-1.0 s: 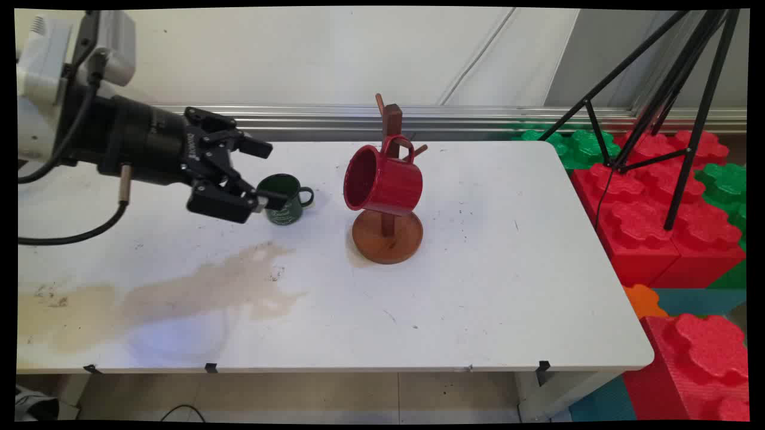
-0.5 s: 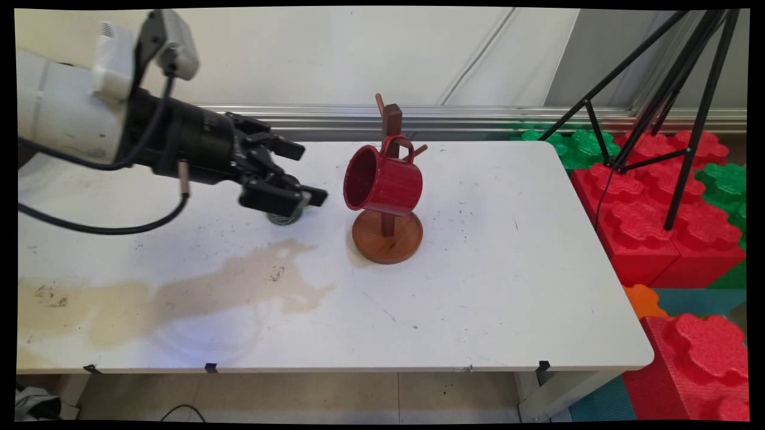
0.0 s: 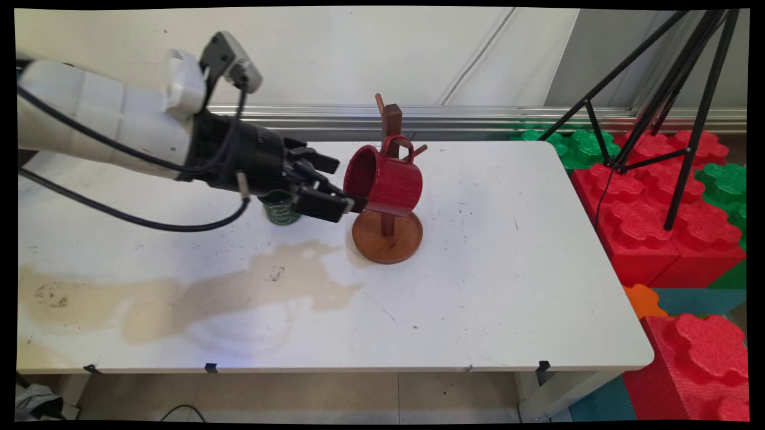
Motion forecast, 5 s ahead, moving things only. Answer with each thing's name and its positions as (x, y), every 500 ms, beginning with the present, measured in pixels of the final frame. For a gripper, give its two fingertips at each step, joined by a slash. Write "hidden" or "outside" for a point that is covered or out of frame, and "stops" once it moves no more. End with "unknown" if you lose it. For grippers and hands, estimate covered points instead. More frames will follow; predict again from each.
red mug: (384, 180) (384, 180) (384, 180) (387, 182) (391, 183) (395, 183) (399, 184) (368, 189) (332, 195) (296, 201) (288, 211)
black gripper: (365, 204)/(338, 165) (398, 207)/(368, 175) (417, 205)/(386, 177) (414, 196)/(404, 187) (414, 195)/(410, 191) (414, 198)/(411, 193) (415, 200)/(411, 196) (382, 208)/(378, 203) (344, 217)/(340, 212) (306, 225)/(303, 220) (294, 235)/(291, 230)

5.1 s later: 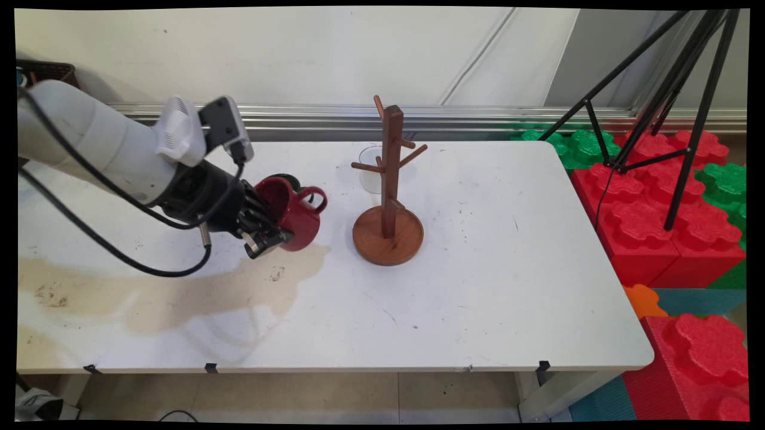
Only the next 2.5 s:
red mug: (287, 213) (283, 230) (277, 244) (271, 249) (268, 253) (268, 254)
black gripper: (293, 237)/(289, 232) (290, 251)/(287, 246) (284, 264)/(280, 259) (279, 269)/(277, 264) (276, 274)/(274, 269) (281, 288)/(269, 254)

